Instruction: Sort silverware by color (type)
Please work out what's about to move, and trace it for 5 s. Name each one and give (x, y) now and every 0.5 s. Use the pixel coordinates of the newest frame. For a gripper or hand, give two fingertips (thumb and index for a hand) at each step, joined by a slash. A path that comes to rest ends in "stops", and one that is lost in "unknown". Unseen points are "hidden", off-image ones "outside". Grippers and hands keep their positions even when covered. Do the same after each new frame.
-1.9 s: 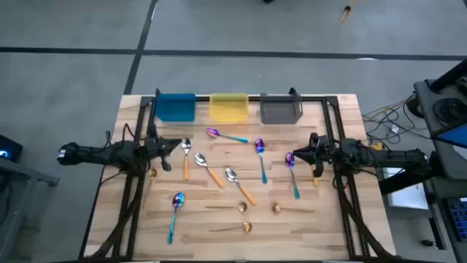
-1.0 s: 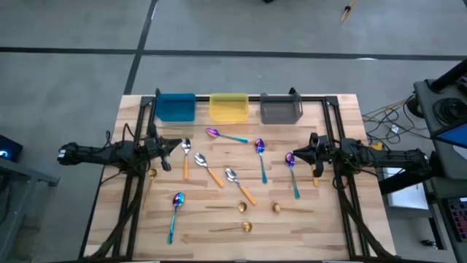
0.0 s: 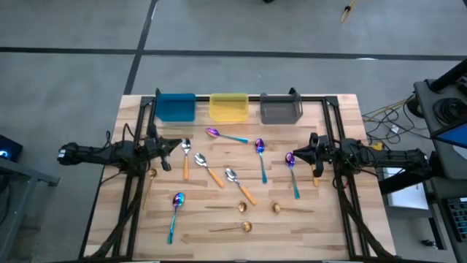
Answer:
robot's left gripper: (182, 140)/(182, 140) (182, 140)/(182, 140) (182, 140)/(182, 140) (182, 140)/(182, 140) (182, 140)/(182, 140) (182, 140)/(182, 140) (181, 139)/(181, 139) (169, 127)/(169, 127) (172, 127)/(172, 127) (180, 124)/(180, 124) (190, 120)/(190, 120)
robot's right gripper: (290, 156)/(290, 155) (290, 156)/(290, 155) (290, 156)/(290, 155) (290, 156)/(290, 155) (290, 156)/(290, 155) (290, 154)/(290, 153) (292, 150)/(292, 149) (288, 134)/(288, 132) (271, 128)/(272, 127) (262, 121)/(263, 120) (289, 132)/(290, 131)

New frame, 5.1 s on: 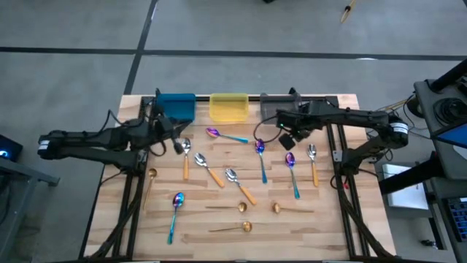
wooden-handled silver spoon: (314, 164) (314, 164) (314, 164) (314, 164) (313, 164) (310, 159) (302, 144) (297, 132) hidden hidden (286, 96)
robot's left gripper: (192, 119)/(192, 119) (191, 104)/(191, 104) (196, 106)/(196, 106) (191, 107)/(191, 107) (191, 106)/(191, 106) (191, 106)/(191, 106) (191, 106)/(191, 106) (192, 103)/(192, 103) (194, 104)/(194, 104) stops
robot's right gripper: (298, 136)/(299, 136) (312, 151)/(314, 150) (310, 157)/(312, 156) (314, 165)/(323, 162) (309, 167)/(316, 165) (311, 165)/(312, 164) (305, 152)/(306, 152) (286, 124)/(286, 123) (266, 94)/(266, 92) (280, 92)/(280, 91) (286, 97)/(286, 96)

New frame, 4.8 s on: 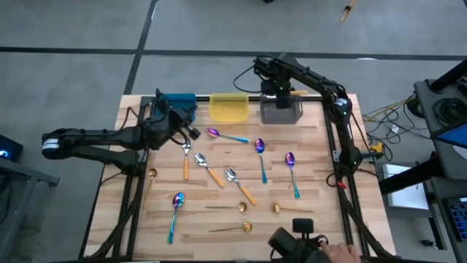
wooden-handled silver spoon: (286, 94) (287, 97) (286, 98) (284, 102) (281, 106) (278, 108) stops
hand on the right: (320, 256)/(322, 243) (321, 256)/(323, 243) (316, 252)/(319, 238) (313, 251)/(316, 236) (310, 250)/(312, 233) (312, 252)/(314, 237) outside outside outside outside outside
robot's left gripper: (196, 106)/(196, 106) (198, 107)/(198, 107) (199, 107)/(199, 107) (199, 107)/(199, 107) (199, 107)/(199, 107) (199, 107)/(199, 107) (199, 108)/(199, 108) (205, 123)/(205, 123) (196, 148)/(196, 148) (184, 191)/(184, 191) (175, 207)/(175, 207)
robot's right gripper: (284, 96)/(284, 95) (287, 98)/(286, 97) (285, 98)/(284, 98) (283, 103)/(283, 102) (282, 104)/(281, 102) (279, 100)/(279, 95) (275, 106)/(277, 104) (253, 127)/(254, 125) (256, 131)/(256, 128) (251, 124)/(251, 121) (251, 124)/(251, 121)

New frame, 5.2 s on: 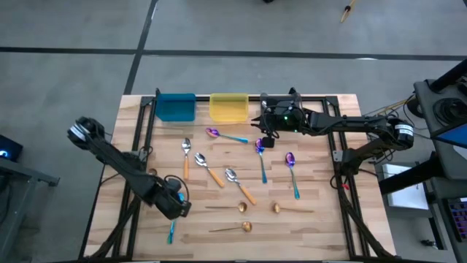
iridescent spoon: (175, 216) (175, 216) (175, 216) (178, 209) (189, 193) (200, 176) (211, 157) (222, 142) (229, 141) (237, 141) (240, 144)
robot's left gripper: (177, 209)/(177, 209) (172, 211)/(176, 212) (172, 209)/(177, 211) (175, 212)/(175, 212) (184, 203)/(184, 203) (211, 169)/(211, 169) (217, 139)/(217, 139) (224, 145)/(224, 145) (234, 146)/(234, 146) (234, 145)/(234, 145) (228, 142)/(228, 147)
robot's right gripper: (251, 124)/(251, 121) (251, 124)/(251, 121) (250, 124)/(250, 121) (245, 125)/(246, 123) (243, 126)/(243, 123) (239, 136)/(239, 133) (240, 130)/(240, 127) (234, 142)/(232, 132) (230, 143)/(228, 133) (231, 143)/(231, 143) (242, 150)/(242, 149)

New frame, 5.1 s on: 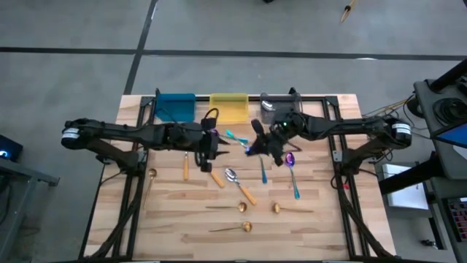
iridescent spoon: (240, 145) (244, 161) (244, 159) (244, 159) (244, 159) (244, 158) (244, 158) (241, 155) (235, 146) (215, 124) (184, 107)
robot's left gripper: (229, 145)/(229, 152) (244, 151)/(242, 161) (248, 156)/(247, 165) (248, 157)/(247, 159) (247, 157)/(247, 157) (247, 153)/(246, 159) (247, 155)/(247, 157) (244, 155)/(244, 155) (235, 146)/(235, 146) (211, 123)/(211, 123) (176, 105)/(176, 105)
robot's right gripper: (247, 156)/(247, 156) (252, 172)/(252, 172) (253, 170)/(253, 170) (253, 170)/(253, 170) (253, 170)/(253, 170) (253, 170)/(253, 170) (252, 170)/(252, 170) (251, 166)/(251, 165) (250, 160)/(247, 156) (247, 141)/(246, 137) (247, 136)/(246, 133)

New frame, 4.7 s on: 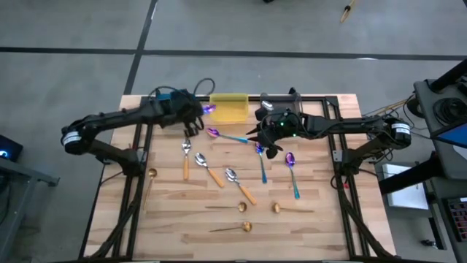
iridescent spoon: (199, 111) (174, 104) (176, 106) (178, 108) (178, 109) (177, 109) hidden (177, 109) stops
robot's left gripper: (194, 112)/(194, 112) (170, 105)/(170, 105) (172, 107)/(172, 107) (174, 109)/(174, 109) (175, 110)/(175, 110) (174, 108)/(175, 110) (196, 119)/(197, 120) (216, 136)/(216, 138) stops
robot's right gripper: (247, 138)/(246, 134) (247, 136)/(246, 133) (247, 136)/(246, 133) (247, 136)/(246, 133) (247, 136)/(246, 133) (247, 136)/(246, 133) (245, 134)/(245, 131) (244, 134)/(245, 131) (244, 134)/(245, 131) (243, 140)/(244, 138) (239, 150)/(240, 147)

